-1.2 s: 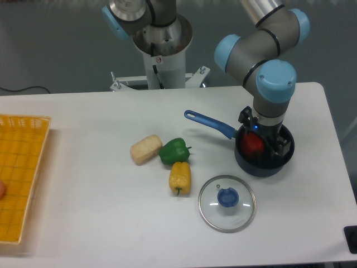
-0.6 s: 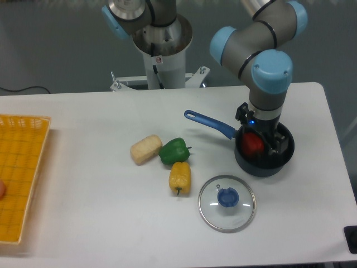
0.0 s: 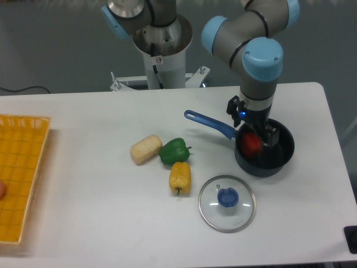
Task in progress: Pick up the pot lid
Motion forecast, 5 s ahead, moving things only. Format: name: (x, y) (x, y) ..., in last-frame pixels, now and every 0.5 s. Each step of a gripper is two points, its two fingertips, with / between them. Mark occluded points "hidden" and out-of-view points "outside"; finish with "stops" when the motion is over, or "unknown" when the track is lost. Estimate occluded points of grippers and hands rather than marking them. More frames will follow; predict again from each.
gripper: (262, 145)/(238, 126) (258, 146)/(228, 132) (248, 163)/(217, 155) (251, 181)/(219, 181) (250, 191)/(218, 192) (250, 194)/(219, 196) (251, 197)/(220, 200) (247, 197)/(217, 200) (246, 197)/(216, 200) (243, 198)/(214, 200) (242, 198)/(215, 199)

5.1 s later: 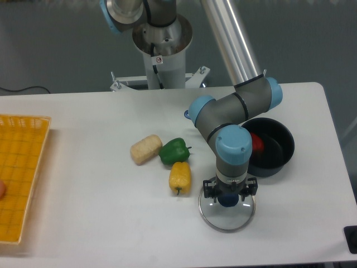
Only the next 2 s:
glass pot lid with blue knob: (227, 204) (227, 204) (228, 203) (223, 200) (219, 196)
gripper: (242, 198)/(216, 199) (239, 199)/(218, 200) (238, 199)/(218, 200) (238, 195)/(218, 196) (228, 192)/(208, 191)

